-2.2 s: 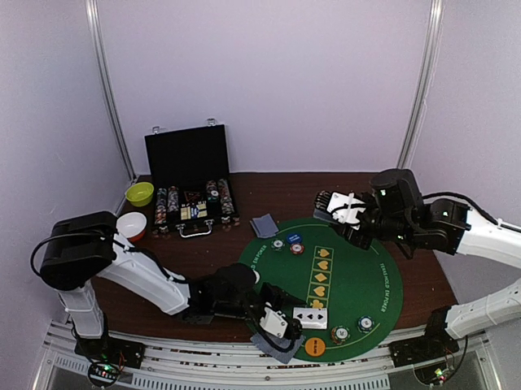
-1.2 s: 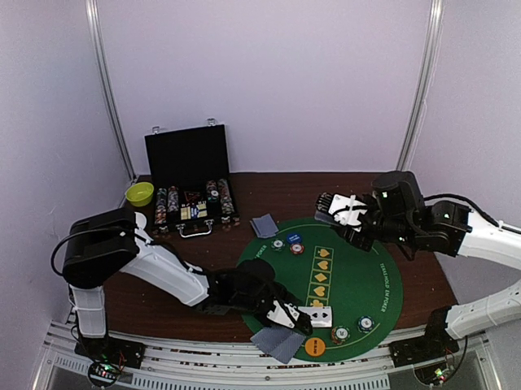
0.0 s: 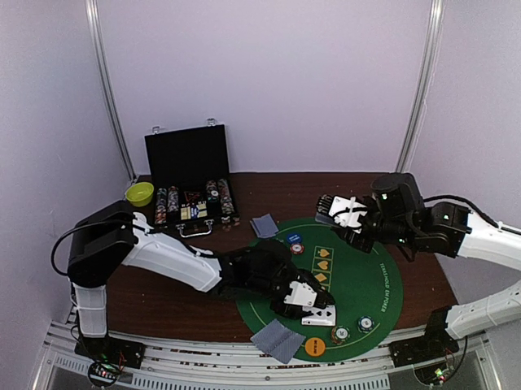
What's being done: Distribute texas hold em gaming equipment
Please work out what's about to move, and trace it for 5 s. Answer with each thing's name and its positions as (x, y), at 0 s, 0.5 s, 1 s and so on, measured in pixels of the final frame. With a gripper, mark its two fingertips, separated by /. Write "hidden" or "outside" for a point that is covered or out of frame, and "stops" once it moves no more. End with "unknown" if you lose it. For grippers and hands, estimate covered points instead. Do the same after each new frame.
diamonds face card: hidden hidden hidden hidden hidden (329, 224) (329, 224) (325, 222) (315, 217) (289, 227) (289, 250)
left gripper: (333, 303)/(300, 315) (333, 307)/(298, 319) (333, 308)/(296, 321) (318, 274)/(293, 295) (300, 220)/(298, 247) (315, 212)/(314, 225) (320, 211)/(320, 219) (318, 209)/(318, 214) (307, 206)/(307, 208) (282, 218)/(282, 221) (286, 245)/(285, 248)

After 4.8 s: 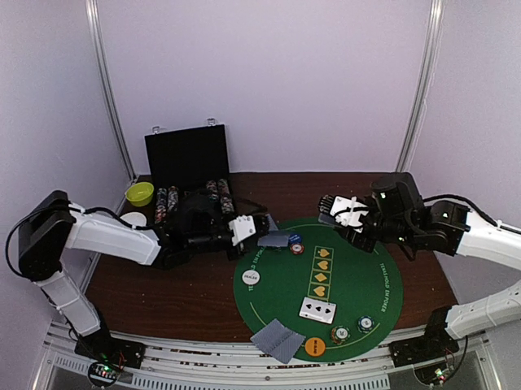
diamonds face card: (274, 239) (309, 263) (325, 289) (322, 289) (320, 289) (320, 289) (319, 289) (318, 290) stops
left gripper: (268, 229)/(267, 233) (310, 265)/(308, 267) (317, 294)/(316, 291) (317, 304)/(312, 284) (325, 287)/(315, 280) (340, 253)/(323, 287) (339, 267)/(319, 296) (340, 272)/(317, 295) (337, 277)/(313, 299) (332, 270)/(310, 294) (334, 257)/(311, 282)

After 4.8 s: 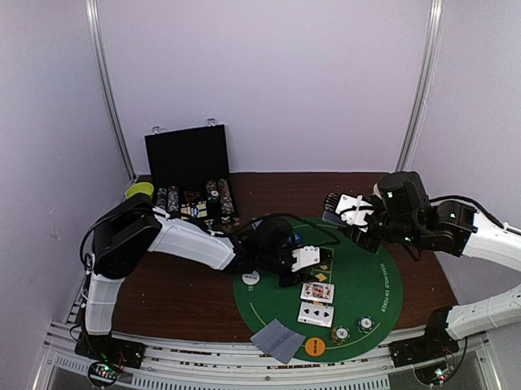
ace of diamonds card: hidden hidden hidden hidden (331, 224) (327, 226) (324, 225) (320, 218) (304, 205) (289, 229) (282, 256)
blue-backed card deck: (337, 218) (338, 219) (338, 219) (338, 221) (332, 224) (327, 227) (326, 226) (328, 222) (330, 221) (333, 217) (335, 216)
left gripper: (332, 255)/(310, 281) (337, 262)/(314, 285) (337, 262)/(313, 286) (307, 224)/(305, 258) (299, 196)/(312, 221) (309, 204)/(317, 218) (314, 207)/(318, 218) (312, 202)/(312, 206) (296, 195)/(295, 197) (297, 229)/(294, 229) (311, 280)/(284, 261)
right gripper: (326, 202)/(338, 227) (326, 204)/(339, 228) (326, 204)/(339, 228) (326, 205)/(339, 230) (322, 207)/(334, 232) (316, 208)/(328, 235) (315, 207)/(327, 234) (318, 204)/(329, 230) (319, 202)/(331, 228) (322, 201)/(334, 226) (325, 200)/(336, 225)

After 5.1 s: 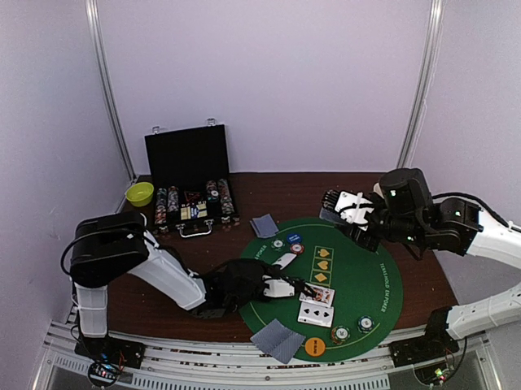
ace of diamonds card: (282, 262) (289, 277) (292, 284) (291, 284) (292, 283) (292, 283) (292, 282) (291, 280) (291, 275) (291, 272) (290, 271)
left gripper: (316, 294)/(281, 269) (315, 307)/(287, 284) (310, 284)/(289, 284) (301, 235)/(288, 275) (303, 240)/(292, 281) (306, 247)/(295, 287) (309, 251)/(297, 289) (311, 252)/(296, 288) (319, 252)/(297, 283) (311, 242)/(291, 276) (285, 231)/(275, 268)
right gripper: (325, 200)/(336, 225) (325, 200)/(337, 225) (327, 200)/(338, 225) (329, 200)/(339, 226) (330, 201)/(340, 227) (330, 202)/(341, 228) (331, 202)/(341, 228) (331, 202)/(341, 228) (332, 202)/(342, 228) stops

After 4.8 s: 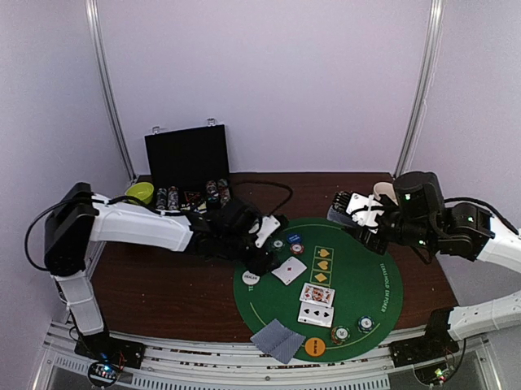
ace of diamonds card: (290, 271) (290, 271) (291, 271) (291, 270) (292, 269) (292, 268) (297, 265) (306, 266) (315, 273) stops
left gripper: (286, 221)/(276, 266) (283, 254)/(273, 274) (285, 272)/(276, 281) (292, 268)/(282, 281) (292, 265)/(283, 277) (288, 269)/(284, 275) (292, 265)/(290, 268) (299, 264)/(298, 267) (308, 269)/(306, 272) stops
right gripper: (335, 201)/(344, 228) (336, 201)/(344, 229) (337, 201)/(345, 229) (342, 199)/(348, 228) (343, 200)/(348, 229) (344, 200)/(349, 230) stops

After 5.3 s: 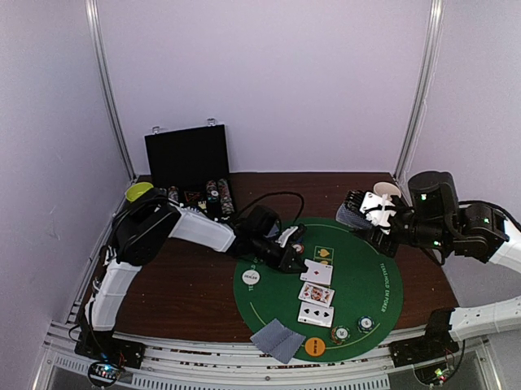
blue-backed playing card: hidden hidden hidden hidden hidden (346, 219) (341, 222) (338, 221) (338, 217) (323, 202) (269, 170)
blue-backed card deck: (353, 217) (353, 216) (353, 216) (353, 216) (352, 217) (347, 219) (342, 223) (339, 222) (342, 219) (343, 217) (348, 216)
left gripper: (308, 268)/(306, 271) (308, 273)/(306, 276) (309, 273)/(307, 276) (312, 272)/(309, 276) (311, 259)/(308, 264) (312, 190)/(310, 196) (330, 212)/(328, 218) (337, 208)/(335, 216) (333, 203)/(332, 208) (315, 194)/(314, 198) (257, 164)/(256, 167)
right gripper: (348, 200)/(353, 231) (348, 199)/(353, 230) (348, 199)/(353, 230) (348, 199)/(353, 230) (346, 200)/(351, 231) (339, 201)/(345, 232) (333, 203)/(338, 235) (330, 201)/(336, 233) (333, 198)/(338, 230) (336, 197)/(341, 228) (343, 199)/(348, 228)

